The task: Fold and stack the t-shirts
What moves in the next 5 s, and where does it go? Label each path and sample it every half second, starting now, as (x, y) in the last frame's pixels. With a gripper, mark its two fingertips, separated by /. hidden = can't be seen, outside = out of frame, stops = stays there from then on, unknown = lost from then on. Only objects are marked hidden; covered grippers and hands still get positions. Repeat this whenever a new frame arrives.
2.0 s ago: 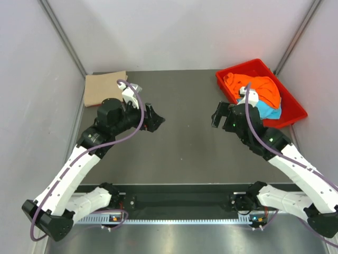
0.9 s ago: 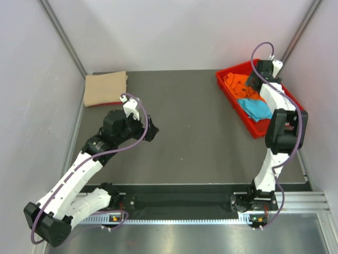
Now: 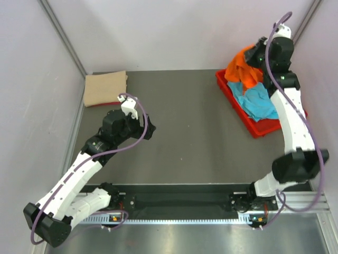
orange t-shirt: (247, 69) (177, 141) (177, 143) (177, 143) (192, 139) (193, 133) (193, 133) (192, 135) (192, 137) stops
robot's left gripper: (140, 123)/(155, 127) (134, 123)/(149, 123) (148, 154)/(160, 152) (148, 164)/(154, 163) (157, 134)/(157, 134) (147, 114)/(158, 113) (154, 153)/(166, 156) (165, 155)/(165, 155) (152, 102)/(152, 102) (148, 112)/(152, 111) (157, 142)/(162, 142)
robot's right gripper: (245, 53)/(245, 53) (202, 122)/(207, 123) (210, 136)/(220, 138) (207, 135)/(208, 135) (223, 120)/(223, 120) (223, 130)/(223, 130) (221, 131)/(221, 131) (224, 132)/(224, 132) (250, 117)/(250, 117) (223, 126)/(223, 127) (221, 119)/(229, 122)

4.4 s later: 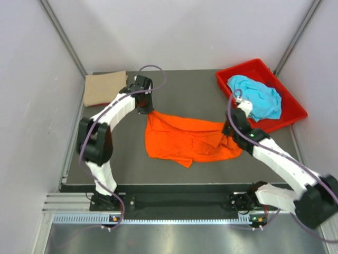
robot's left gripper: (149, 113)/(150, 113) (153, 135)/(160, 134) (157, 155)/(162, 154) (160, 152)/(163, 151) (158, 155)/(162, 153) (162, 155)/(165, 153) (162, 138)/(162, 138) (134, 114)/(134, 114) (127, 116)/(127, 116) (113, 109)/(113, 109) (124, 130)/(124, 130)
robot's right gripper: (227, 126)/(227, 126) (220, 118)/(227, 121) (225, 127)/(231, 129) (224, 128)/(230, 131) (224, 129)/(230, 131) (224, 130)/(230, 132) (231, 135)/(237, 140) (231, 139)/(237, 146) (234, 144)/(234, 144) (252, 127)/(252, 127) (233, 119)/(237, 120)

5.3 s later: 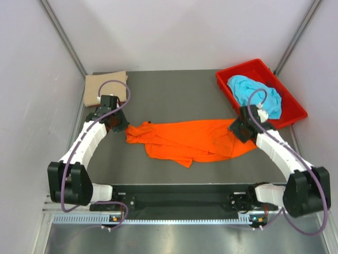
orange t-shirt: (194, 140) (193, 140) (193, 140) (192, 139) (187, 131) (180, 135) (171, 119) (167, 75) (173, 90) (175, 118) (174, 124)
robot's left gripper: (128, 127)/(128, 127) (131, 128)/(131, 128) (131, 128)/(131, 128) (132, 127)/(132, 127) (108, 84)/(108, 84) (68, 91)/(68, 91) (111, 67)/(111, 67) (81, 30)/(81, 30) (110, 115)/(110, 115) (109, 146)/(109, 146) (103, 153)/(103, 153)
robot's right gripper: (231, 130)/(237, 136) (227, 151)/(231, 157) (230, 153)/(230, 153) (231, 152)/(231, 152) (261, 104)/(261, 104) (298, 118)/(298, 118) (224, 70)/(224, 70) (251, 37)/(251, 37) (235, 115)/(235, 115) (233, 158)/(233, 158) (237, 159)/(237, 159)

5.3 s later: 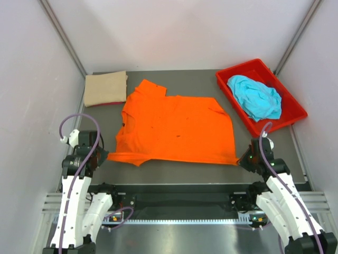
robot's left gripper: (103, 156)/(103, 156) (114, 152)/(114, 152) (118, 132)/(118, 132) (123, 121)/(123, 121) (125, 121)/(125, 121) (124, 123)/(124, 123) (124, 119)/(124, 119) (125, 120)/(125, 120) (126, 120)/(126, 120) (118, 119)/(124, 117) (121, 144)/(126, 141)
robot's right gripper: (239, 162)/(239, 162) (239, 159)/(239, 159) (237, 147)/(237, 147) (238, 146)/(238, 146) (236, 143)/(238, 144) (236, 138)/(242, 140) (235, 147)/(241, 150) (235, 152)/(237, 154) (243, 154)/(243, 154) (233, 150)/(238, 154) (237, 152)/(237, 152)

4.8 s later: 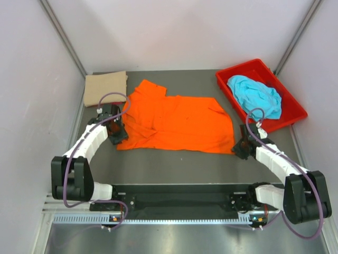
robot's left gripper: (122, 142)/(127, 139) (121, 149)/(128, 145) (120, 150)/(126, 147) (118, 145)/(118, 145) (117, 151)/(119, 150) (112, 127)/(118, 122) (97, 139)/(99, 132) (101, 140)/(103, 133) stops
robot's right gripper: (234, 151)/(236, 153) (240, 151)/(240, 151) (233, 148)/(236, 152) (238, 151)/(238, 151) (240, 155)/(240, 155) (228, 137)/(235, 139) (152, 120)/(158, 116) (135, 135)/(141, 128) (140, 137)/(145, 129) (140, 139)/(145, 131) (144, 134)/(149, 127)

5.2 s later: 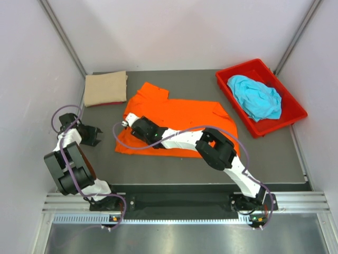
robot's left gripper: (100, 140)/(102, 133) (100, 138)/(103, 131) (109, 139)/(111, 135) (118, 143)/(119, 142) (114, 144)/(114, 144) (109, 142)/(112, 138) (118, 143)/(121, 140) (116, 151)/(118, 148) (112, 146)/(116, 141) (113, 149)/(118, 142) (114, 150)/(117, 146)
robot's right gripper: (146, 133)/(151, 126) (161, 118)/(167, 113) (152, 120)/(156, 117) (152, 128)/(153, 127) (158, 126)/(158, 126) (158, 125)/(158, 125) (159, 126)/(162, 124) (190, 133)/(196, 132) (214, 138)/(221, 141) (229, 147)/(236, 152) (233, 157)/(239, 162)

